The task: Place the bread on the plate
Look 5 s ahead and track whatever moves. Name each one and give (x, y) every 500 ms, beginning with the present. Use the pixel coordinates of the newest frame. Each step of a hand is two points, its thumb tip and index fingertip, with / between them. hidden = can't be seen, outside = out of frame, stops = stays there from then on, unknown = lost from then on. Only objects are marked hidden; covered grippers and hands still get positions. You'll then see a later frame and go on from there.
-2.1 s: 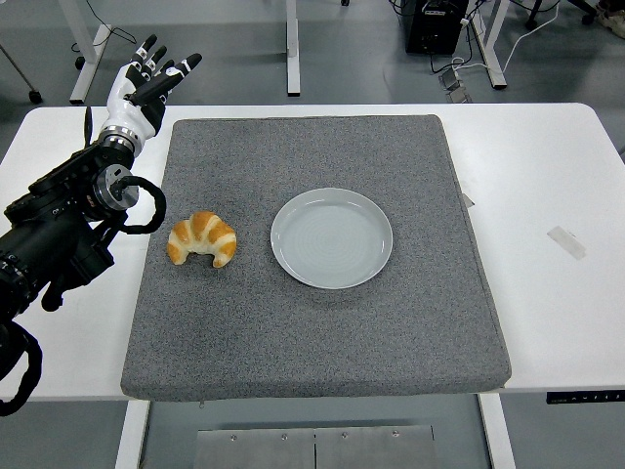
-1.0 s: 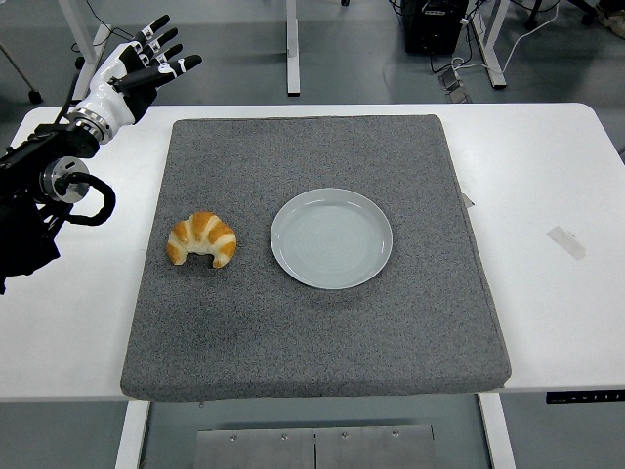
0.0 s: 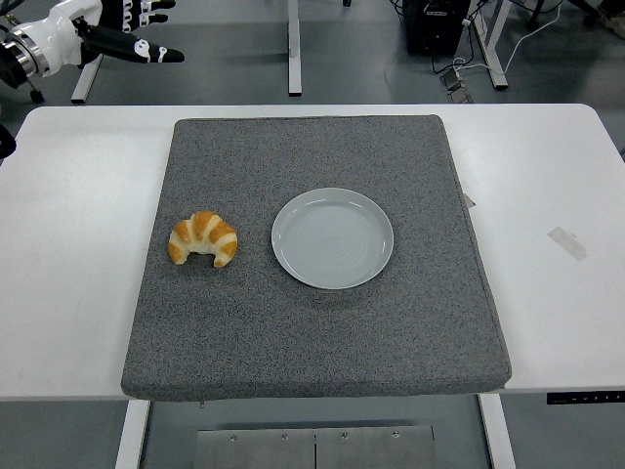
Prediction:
croissant: (202, 237) (202, 237) (202, 237) (202, 237) (202, 237) (202, 237) (202, 237) (200, 239) (197, 231) (198, 206) (203, 147)
white and black robot hand: (183, 57)/(172, 0) (204, 76)/(211, 2) (198, 179)/(241, 107) (182, 227)/(245, 166) (167, 242)/(233, 191) (177, 252)/(241, 205) (185, 259)/(245, 213) (189, 259)/(239, 224) (194, 245)/(231, 224) (196, 218)/(230, 198) (202, 160)/(236, 138)

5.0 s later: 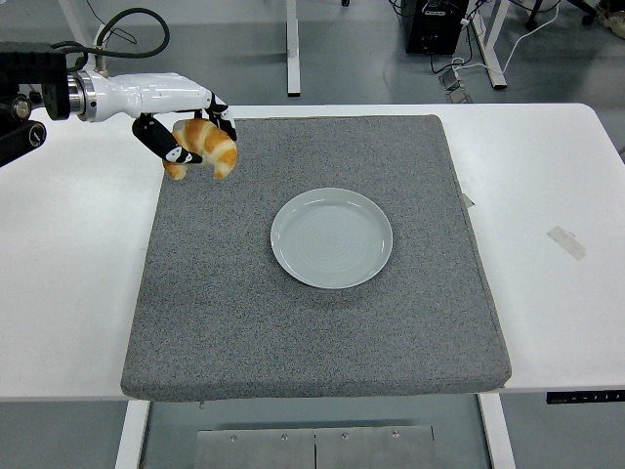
croissant: (201, 148) (245, 138) (299, 160) (325, 183) (323, 204) (322, 222) (317, 235) stops
white and black robot hand: (200, 160)/(234, 139) (245, 151)/(280, 130) (298, 173)/(335, 156) (324, 194)/(361, 179) (322, 215)/(357, 200) (322, 233)/(355, 218) (317, 245)/(351, 231) (316, 244)/(350, 231) (314, 244)/(347, 230) (320, 239)/(370, 203) (333, 211)/(385, 147)

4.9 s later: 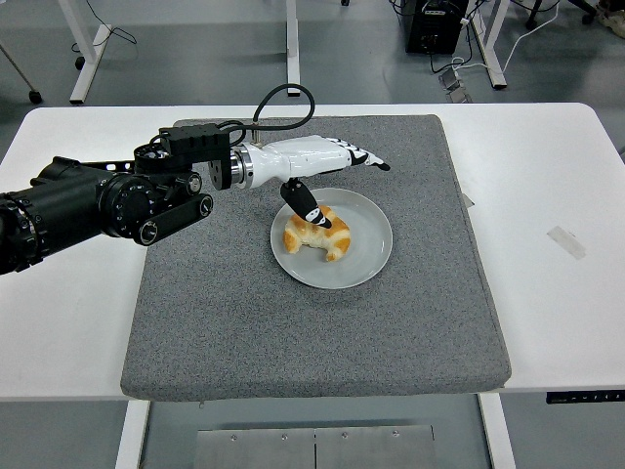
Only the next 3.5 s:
white and black robot hand: (330, 226)/(389, 168) (344, 158)/(371, 72) (322, 73)/(292, 1) (260, 25)/(213, 8) (202, 53)/(158, 46) (196, 56)/(153, 50) (195, 49)/(154, 44) (191, 51)/(151, 47)

